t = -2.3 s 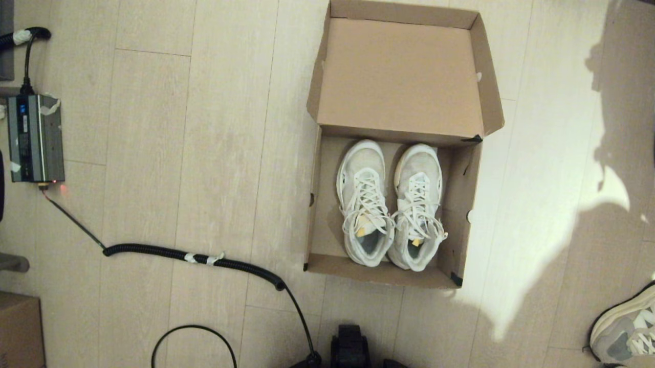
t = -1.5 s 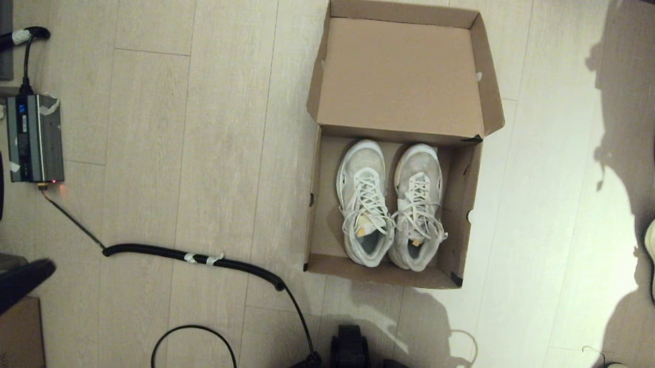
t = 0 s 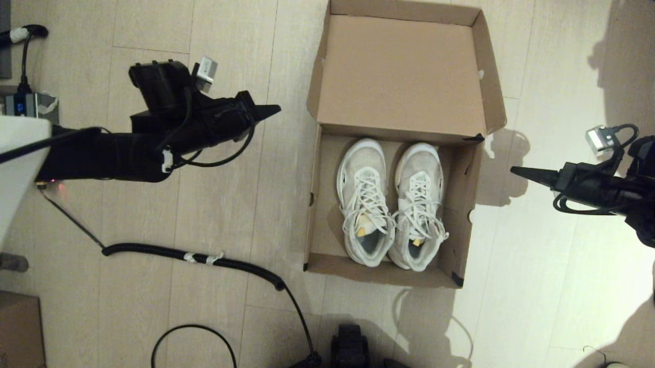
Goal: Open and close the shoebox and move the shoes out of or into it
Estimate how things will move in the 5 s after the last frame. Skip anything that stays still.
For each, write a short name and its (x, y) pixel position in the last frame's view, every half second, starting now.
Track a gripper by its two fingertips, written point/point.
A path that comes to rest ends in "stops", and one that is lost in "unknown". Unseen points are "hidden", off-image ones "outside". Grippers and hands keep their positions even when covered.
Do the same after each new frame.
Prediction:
brown cardboard shoebox: (397, 143) (391, 143) (385, 143) (375, 145) (362, 147) (359, 150) (355, 153) stops
white sneaker: (364, 202) (361, 204) (358, 205) (351, 208) (342, 212) (336, 213) (329, 215) stops
white sneaker: (418, 208) (415, 207) (412, 207) (405, 207) (395, 209) (389, 213) (383, 217) (378, 220) stops
robot's left gripper: (274, 114)/(275, 113) (287, 106)/(288, 106) (286, 111)/(287, 111) (270, 117)/(271, 117) (272, 116)/(273, 116) (277, 115)/(278, 114) (274, 119)/(275, 119) (264, 115)/(265, 114) (260, 108)/(260, 107) (264, 113)/(265, 113) (273, 110)/(273, 109)
robot's right gripper: (513, 170)/(514, 170) (499, 152)/(499, 153) (468, 152)/(468, 152) (443, 155)/(443, 156) (449, 180)/(449, 180) (435, 209)/(435, 209) (446, 198)/(447, 198) (447, 160)/(447, 160) (428, 135)/(428, 135) (417, 127)/(417, 127) (417, 122)/(417, 123)

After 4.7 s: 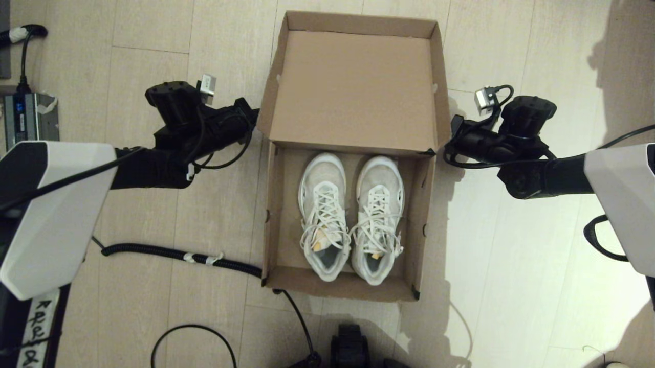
brown cardboard shoebox: (352, 155) (352, 155) (351, 153) (350, 145) (351, 137) (356, 127) (363, 120) (370, 115) (372, 113) (377, 112) (383, 112)
white sneaker: (324, 216) (324, 216) (324, 216) (324, 213) (324, 209) (327, 201) (333, 194) stops
white sneaker: (378, 220) (378, 220) (378, 219) (377, 216) (377, 211) (380, 202) (387, 196) stops
robot's left gripper: (269, 114)/(270, 114) (274, 109)/(275, 108) (277, 107)/(277, 106) (284, 106)/(284, 106) (284, 100)/(284, 99) (283, 91)/(284, 91) (284, 91)/(284, 90) (285, 92)/(285, 91) (284, 86)/(284, 86) (277, 58)/(277, 57) (286, 14)/(286, 13)
robot's right gripper: (417, 125)/(417, 125) (416, 122)/(417, 123) (414, 118)/(415, 118) (414, 111)/(414, 111) (417, 93)/(417, 93) (424, 77)/(424, 78) (436, 59)/(435, 60) (446, 62)/(445, 63) (455, 60)/(453, 62) (466, 43)/(465, 44) (477, 35)/(476, 37)

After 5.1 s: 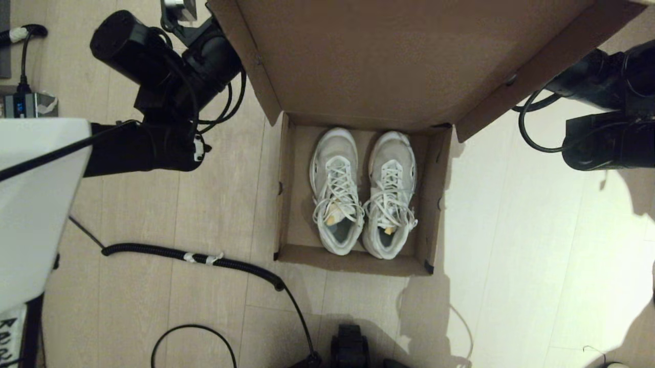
brown cardboard shoebox: (385, 112) (392, 122) (389, 181) (369, 192) (362, 196) stops
robot's left gripper: (286, 8)/(286, 7) outside (280, 15)/(280, 13) (278, 128)/(277, 127) (257, 140)/(256, 139) (271, 147)/(271, 147) (187, 161)/(188, 162) (86, 278)/(88, 278) outside outside outside
robot's right gripper: (480, 34)/(478, 36) (499, 48)/(496, 51) (511, 98)/(509, 100) (509, 196)/(507, 197) (504, 107)/(502, 109) (457, 147)/(458, 147) (512, 153)/(514, 153) (654, 242)/outside outside outside outside

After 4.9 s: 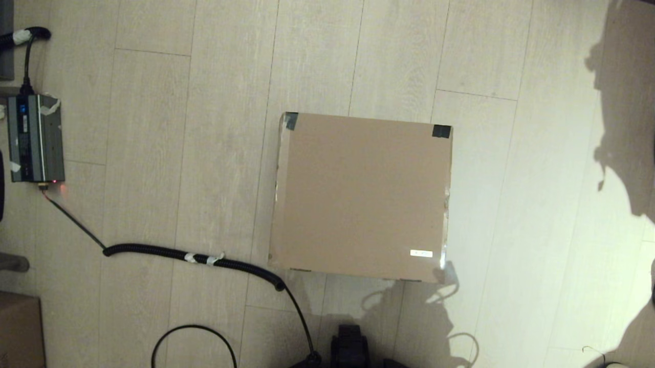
brown cardboard shoebox: (362, 196) (362, 196) (362, 196) (362, 196) (362, 196) (362, 196) (362, 196) (362, 197) (363, 199) (368, 203) (379, 180)
robot's left gripper: outside outside (59, 308)/(61, 308) (203, 232)/(204, 232) (237, 221)/(237, 221) (248, 218)/(249, 218) (256, 217)/(256, 217) (263, 220)/(263, 220) (266, 217)/(267, 216) (262, 201)/(263, 200) (250, 161)/(250, 160)
robot's right gripper: outside outside (645, 306)/(647, 306) (489, 237)/(490, 238) (455, 234)/(456, 234) (447, 247)/(448, 247) (433, 253)/(433, 253) (436, 256)/(437, 256) (442, 245)/(442, 246) (452, 225)/(452, 225) (470, 198)/(470, 198)

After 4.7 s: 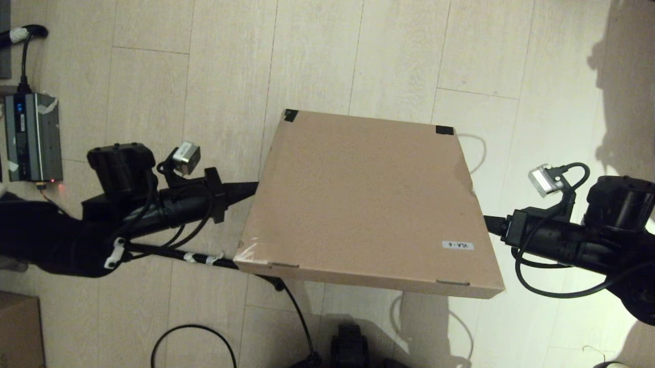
brown cardboard shoebox: (369, 204) (384, 168) (387, 143) (376, 136) (370, 136) stops
robot's left gripper: (258, 194)/(259, 193) (248, 139)/(248, 137) (256, 84)/(256, 82) (255, 96)/(255, 94) (253, 128)/(253, 126) (236, 161)/(237, 160) (170, 193)/(171, 193) (146, 212)/(148, 211) (128, 215)/(130, 214) (124, 213)/(126, 213) (123, 210)/(125, 210)
robot's right gripper: (456, 218)/(457, 218) (475, 183)/(475, 184) (477, 136)/(477, 137) (474, 102)/(474, 102) (482, 99)/(482, 100) (454, 151)/(455, 151) (450, 189)/(452, 189) (400, 209)/(406, 208) (360, 221)/(391, 216) (340, 237)/(379, 227) (327, 236)/(367, 226)

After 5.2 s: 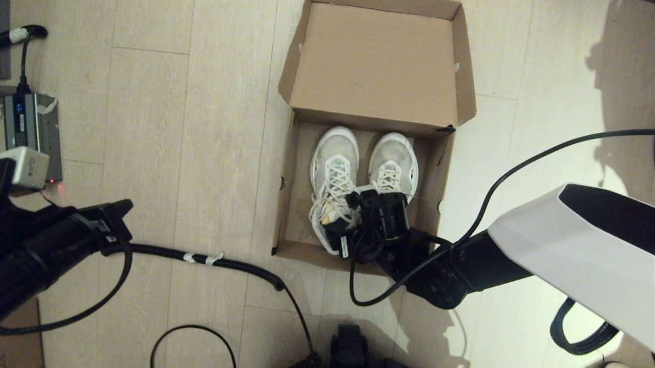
white sneaker: (335, 189) (335, 190) (335, 194) (398, 151) (461, 108) (517, 83) (548, 94) (521, 119) (495, 137) stops
white sneaker: (389, 195) (384, 196) (382, 197) (456, 164) (530, 131) (590, 106) (613, 104) (574, 131) (536, 154) stops
robot's left gripper: (120, 208)/(122, 208) (117, 207)/(119, 206) (109, 200)/(111, 200) (102, 188)/(104, 188) (92, 176)/(94, 175) (85, 157)/(87, 157) (113, 166)/(115, 166) (165, 163)/(166, 163) (183, 177)/(184, 177) (147, 183)/(149, 183) (54, 209)/(57, 209)
robot's right gripper: (327, 235)/(366, 225) (339, 234)/(360, 229) (353, 223)/(366, 220) (372, 207)/(385, 206) (449, 161)/(461, 164) (573, 108)/(586, 111) (590, 114)/(605, 115) (541, 153)/(553, 153) (520, 167)/(554, 167) (560, 148)/(612, 149) outside

